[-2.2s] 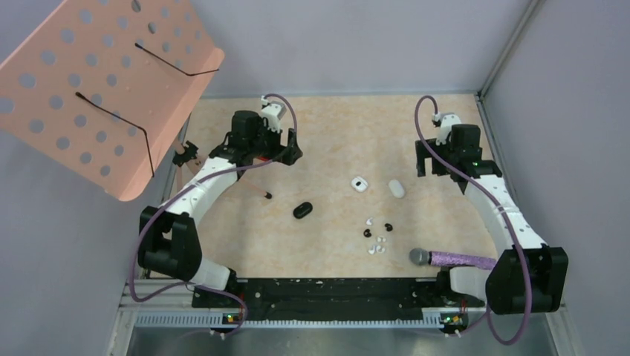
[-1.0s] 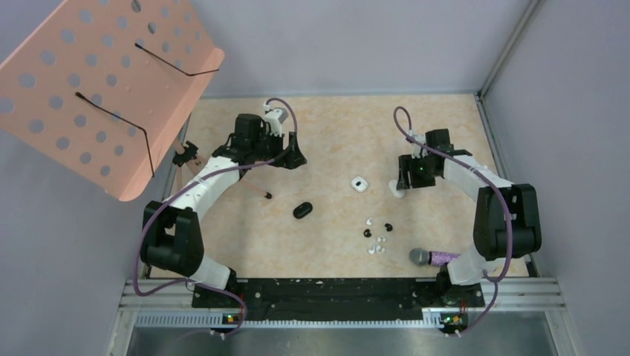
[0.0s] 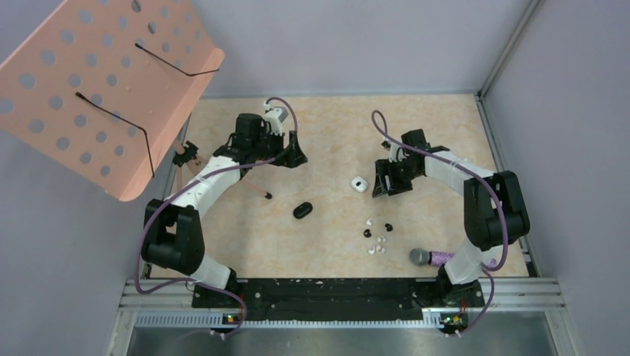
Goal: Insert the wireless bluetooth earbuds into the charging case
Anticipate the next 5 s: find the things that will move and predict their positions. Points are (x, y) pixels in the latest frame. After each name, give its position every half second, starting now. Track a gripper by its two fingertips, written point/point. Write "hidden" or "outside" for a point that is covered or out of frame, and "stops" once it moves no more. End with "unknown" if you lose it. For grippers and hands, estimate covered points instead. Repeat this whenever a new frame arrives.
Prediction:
white oval charging case: (389, 185) (386, 186) (385, 184) (385, 184) (385, 181) (383, 170) (361, 133) (352, 124) (348, 122) (346, 123) (341, 128)
robot's left gripper: (288, 156)/(307, 159) (289, 156)/(307, 160) (289, 157)/(307, 162) (294, 159)/(311, 165) (296, 159)/(312, 165) (303, 148)/(317, 152) (338, 113)/(346, 124) (343, 111)/(352, 124) (347, 121)/(351, 129) (349, 121)/(353, 130) (347, 121)/(349, 125)
robot's right gripper: (374, 195)/(388, 194) (374, 185)/(383, 172) (385, 194)/(387, 177) (392, 193)/(392, 177) (391, 192)/(391, 179) (389, 171)/(392, 163) (363, 138)/(369, 128) (350, 133)/(356, 123) (352, 129)/(359, 118) (352, 130)/(358, 119) (346, 148)/(360, 117)

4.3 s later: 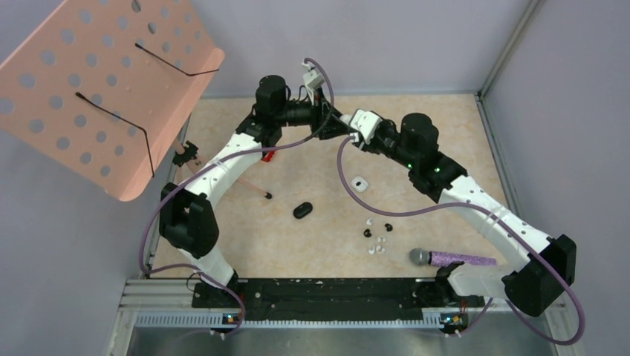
white oval charging case: (348, 121) (343, 126) (339, 131) (338, 136) (338, 141) (337, 141) (337, 141) (337, 141) (337, 141) (337, 139) (337, 135)
robot's left gripper: (349, 121)/(353, 130) (350, 123)/(352, 128) (338, 133)/(339, 139) (339, 137)/(339, 145) (341, 139)/(341, 147) (341, 141)/(341, 148) (341, 141)/(341, 149) (338, 139)/(339, 149) (338, 139)/(338, 147) stops
robot's right gripper: (353, 129)/(359, 119) (352, 131)/(360, 118) (346, 143)/(353, 118) (343, 153)/(347, 139) (343, 147)/(345, 141) (343, 146)/(344, 139) (343, 146)/(344, 140) (344, 146)/(346, 140) (344, 146)/(345, 140) (344, 147)/(347, 137) (343, 141)/(348, 132)

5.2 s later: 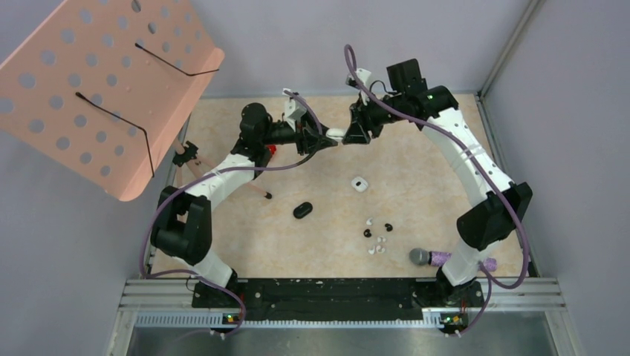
robot's right gripper: (344, 140)/(349, 132) (348, 129)/(354, 122) (355, 112)/(364, 102) (358, 138)/(364, 129) (340, 144)/(342, 137) (340, 148)/(341, 143) (341, 145)/(342, 140) (341, 145)/(342, 140) (343, 135)/(347, 128) (345, 127)/(350, 119) (371, 169)/(380, 157)

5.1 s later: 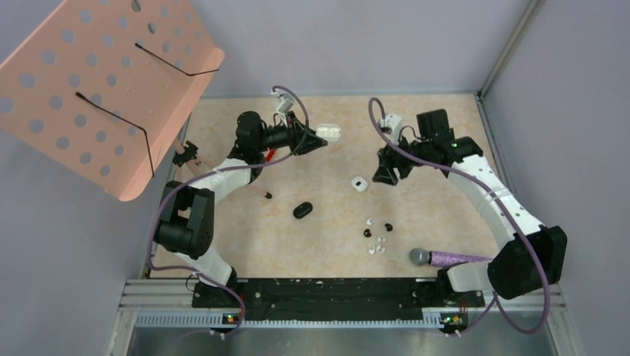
white oval charging case: (328, 133) (324, 133) (320, 134) (318, 132) (318, 132) (319, 132) (319, 132) (319, 132) (321, 134) (323, 138) (330, 146)
robot's left gripper: (325, 138)/(327, 141) (320, 138)/(322, 141) (317, 140)/(320, 142) (315, 138)/(318, 140) (315, 138)/(318, 140) (316, 139)/(318, 140) (316, 139)/(318, 140) (316, 139)/(318, 140) (316, 139)/(318, 140) (319, 143)/(322, 145) (327, 150)/(328, 154)
robot's right gripper: (374, 178)/(382, 167) (385, 218)/(386, 211) (381, 233)/(381, 230) (382, 243)/(382, 242) (380, 238)/(380, 237) (377, 235)/(377, 231) (379, 239)/(379, 232) (379, 240)/(380, 232) (379, 240)/(379, 239) (373, 199)/(373, 198) (351, 150)/(352, 149)

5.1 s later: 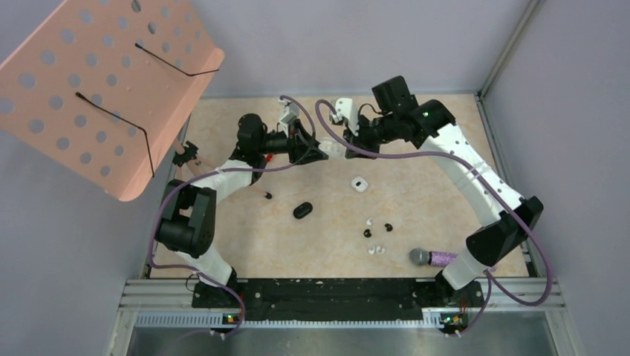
white oval charging case: (332, 148) (332, 149) (332, 149) (332, 149) (329, 146) (326, 144) (317, 140) stops
white earbud: hidden (338, 150) (337, 152) (336, 152) (334, 149) (332, 147) (323, 143) stops
robot's left gripper: (328, 151)/(328, 155) (330, 151)/(331, 157) (331, 152)/(331, 158) (331, 153)/(331, 158) (330, 152)/(330, 158) (323, 148)/(324, 152) (313, 147)/(316, 150) stops
robot's right gripper: (346, 155)/(346, 154) (339, 152)/(339, 151) (337, 148)/(338, 147) (337, 152)/(337, 151) (340, 142)/(342, 134) (371, 219)/(372, 218) (373, 253)/(373, 252) (378, 253)/(378, 252) (380, 251)/(380, 246) (380, 244)/(380, 242) (387, 198)/(387, 198)

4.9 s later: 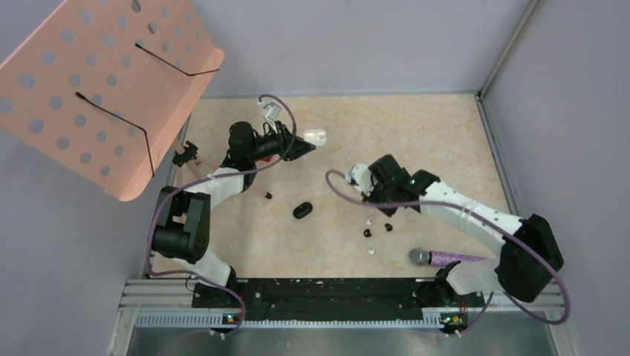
white oval charging case: (315, 137) (313, 135) (313, 132) (310, 131) (305, 127) (305, 127) (305, 127) (305, 127) (305, 127) (307, 127) (322, 130)
white earbud: (321, 140) (319, 138) (319, 135) (316, 134) (311, 130) (311, 130) (311, 130) (311, 130) (311, 130) (313, 130) (328, 133)
robot's left gripper: (312, 144)/(315, 146) (310, 141)/(314, 143) (310, 138)/(313, 140) (307, 138)/(311, 139) (302, 133)/(306, 135) (302, 133)/(306, 134) (302, 133)/(306, 134) (302, 133)/(306, 134) (302, 133)/(306, 135) (302, 133)/(306, 135) (314, 133)/(316, 135)
robot's right gripper: (382, 207)/(382, 206) (407, 202)/(410, 202) (391, 178)/(399, 176) (392, 199)/(388, 193) (398, 203)/(393, 199) (398, 203)/(393, 200) (401, 204)/(397, 202) (403, 204)/(401, 203) (405, 204)/(402, 203) (405, 205)/(404, 205) (380, 161)/(379, 160)

